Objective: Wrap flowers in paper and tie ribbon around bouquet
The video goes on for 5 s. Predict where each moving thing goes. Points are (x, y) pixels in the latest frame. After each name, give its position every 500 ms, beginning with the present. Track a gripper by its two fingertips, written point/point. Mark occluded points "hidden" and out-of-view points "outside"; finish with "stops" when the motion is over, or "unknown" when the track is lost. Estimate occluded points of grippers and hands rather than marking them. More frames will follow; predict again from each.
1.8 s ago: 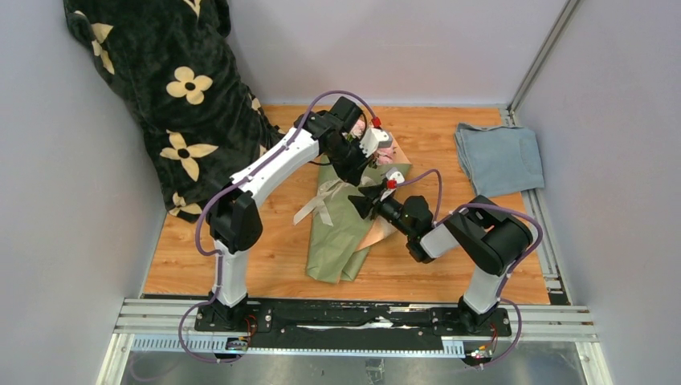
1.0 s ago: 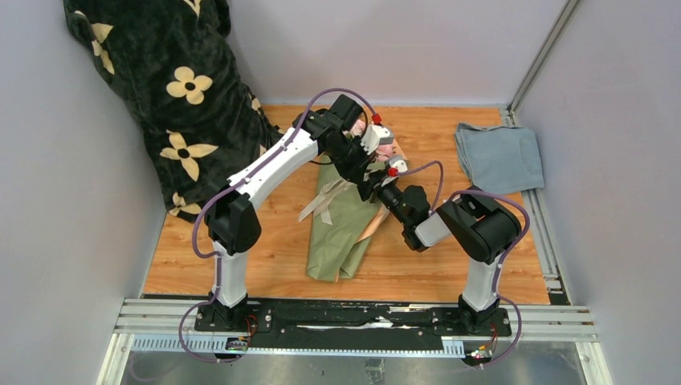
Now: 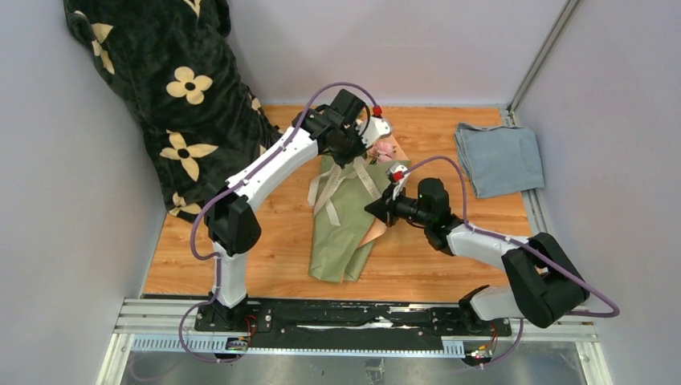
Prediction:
beige ribbon: (339, 185) (337, 202) (340, 203) (343, 205) (343, 203) (357, 204) (358, 204) (358, 203) (352, 203) (345, 202) (346, 204)
robot's left gripper: (351, 162)/(352, 163) (336, 178)/(341, 196) (341, 190)/(339, 212) (350, 183)/(346, 205) (343, 200)/(343, 200) (344, 194)/(344, 194) (345, 186)/(345, 186) (350, 181)/(350, 181) (355, 181)/(355, 181) stops
robot's right gripper: (365, 207)/(365, 207) (381, 223)/(381, 223) (378, 213)/(378, 213) (378, 212)/(378, 212) (377, 216)/(377, 216) (372, 189)/(373, 188) (348, 184)/(348, 184) (381, 196)/(383, 194) (370, 225)/(379, 221) (355, 201)/(369, 200) (353, 193)/(363, 194)

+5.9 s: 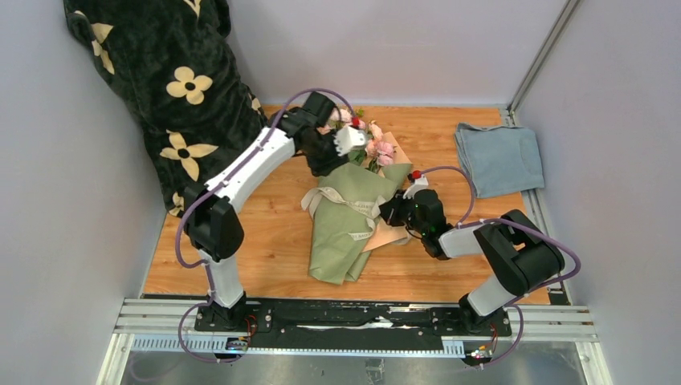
robot's left gripper: (326, 163)/(329, 175) (305, 179)/(308, 194) (312, 191)/(314, 200) (293, 170)/(293, 170) (248, 174)/(248, 174) (220, 198)/(220, 198) (250, 198)/(259, 214) (298, 203)/(297, 224) (300, 213)/(300, 213) stops
robot's right gripper: (377, 207)/(377, 207) (375, 211)/(375, 211) (378, 211)/(378, 211) (376, 209)/(376, 209) (412, 206)/(412, 206) (470, 208)/(470, 208) (406, 203)/(421, 199) (393, 227)/(401, 210) (393, 242)/(395, 222) (393, 217)/(393, 216) (397, 227)/(401, 206)

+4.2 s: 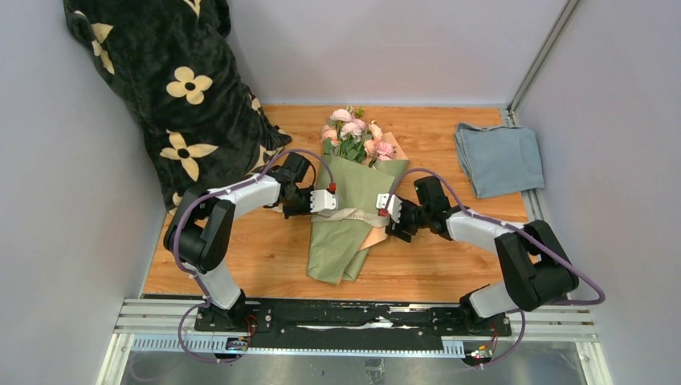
pink flower bouquet in green paper: (353, 195) (353, 195) (353, 195) (351, 194) (340, 192) (341, 193) (351, 190) (355, 182) (360, 173) stops
beige ribbon: (340, 215) (340, 213) (340, 213) (341, 211) (341, 205) (333, 206) (337, 206) (349, 207) (361, 207) (362, 207) (362, 200)
robot's left gripper: (301, 213)/(301, 213) (300, 211)/(300, 211) (300, 211)/(300, 211) (299, 210)/(299, 210) (283, 197)/(283, 197) (282, 198)/(282, 198) (277, 194)/(277, 194) (254, 211)/(254, 211) (235, 206)/(235, 206) (231, 206)/(231, 206) (294, 165)/(294, 165)
robot's right gripper: (389, 233)/(392, 214) (394, 218)/(395, 215) (397, 231)/(401, 208) (388, 222)/(390, 201) (359, 215)/(361, 201) (368, 227)/(369, 226) (401, 207)/(401, 207) (460, 204)/(460, 204) (459, 213)/(459, 213) (460, 215)/(460, 215) (413, 175)/(413, 175)

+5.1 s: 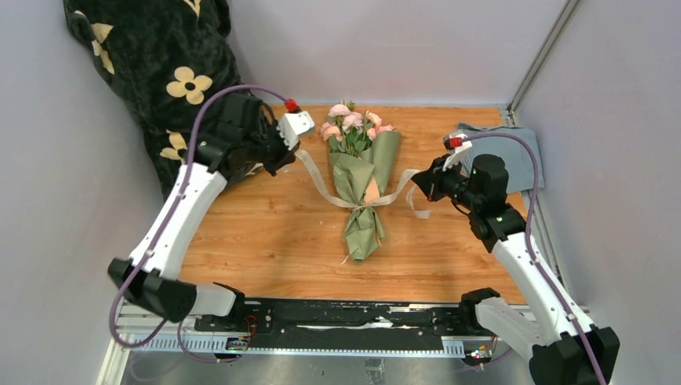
beige ribbon: (362, 199) (352, 195) (350, 196) (361, 206) (364, 211) (364, 212) (364, 212) (364, 214) (364, 217) stops
robot's left gripper: (295, 159)/(295, 159) (256, 162)/(256, 162) (249, 124)/(249, 124) (258, 139)/(258, 139) (294, 175)/(294, 175) (298, 189)/(298, 189) (295, 192)/(295, 192) (274, 211)/(286, 239) (319, 197)/(325, 220) (338, 196)/(342, 215) (337, 186)/(339, 204)
robot's right gripper: (413, 175)/(413, 175) (413, 192)/(413, 192) (431, 226)/(431, 226) (421, 227)/(436, 224) (386, 203)/(402, 186) (316, 214)/(318, 187) (312, 190)/(312, 190) (331, 187)/(331, 187) (335, 190)/(335, 190) stops

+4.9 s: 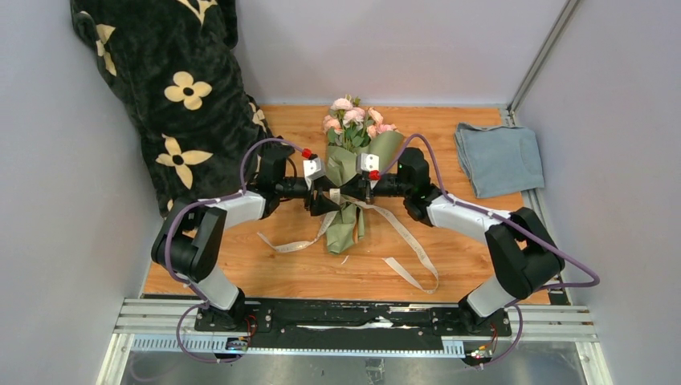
beige ribbon: (364, 221) (364, 219) (364, 220) (364, 220) (364, 220) (354, 217) (334, 195) (308, 212) (310, 220) stops
robot's left gripper: (338, 189)/(341, 208) (344, 197)/(344, 197) (340, 200)/(340, 200) (342, 200)/(342, 200) (340, 202)/(340, 202) (340, 202)/(340, 202) (339, 205)/(339, 205) (337, 208)/(337, 208) (337, 207)/(337, 207) (337, 207)/(337, 207) (312, 173)/(314, 198)
robot's right gripper: (335, 190)/(335, 190) (336, 191)/(336, 191) (385, 185)/(396, 172) (405, 285)/(397, 261) (420, 296)/(416, 274) (418, 270)/(418, 270) (342, 95)/(342, 95) (265, 141)/(277, 123) (341, 212)/(341, 184) (331, 204)/(330, 195) (335, 194)/(335, 194)

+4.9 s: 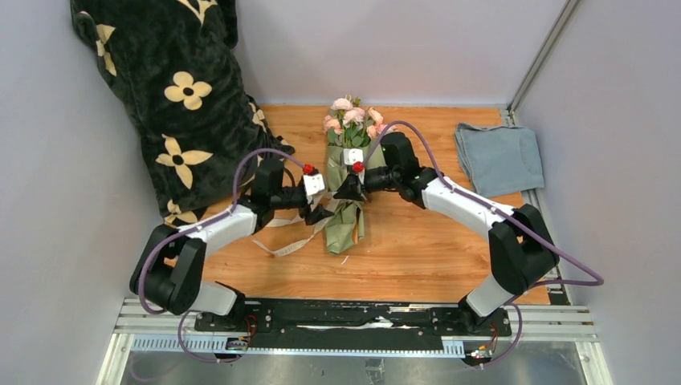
beige ribbon: (311, 221) (311, 220) (311, 220) (318, 220) (337, 221) (350, 221) (349, 223) (348, 223) (348, 223) (349, 222) (352, 220)
robot's left gripper: (329, 189)/(335, 213) (270, 205)/(263, 228) (262, 218)/(257, 228) (299, 213)/(299, 213) (386, 259)/(386, 259) (398, 233)/(394, 262) (302, 189)/(312, 202) (299, 197)/(306, 208) (332, 212)/(334, 227) (340, 205)/(343, 219) (343, 218)/(343, 218)
robot's right gripper: (333, 196)/(333, 196) (336, 196)/(336, 196) (337, 195)/(337, 195) (334, 184)/(334, 184) (335, 174)/(335, 174) (337, 179)/(337, 179) (314, 195)/(314, 195) (310, 202)/(315, 183) (338, 191)/(340, 186) (340, 207)/(343, 201) (345, 200)/(345, 200)

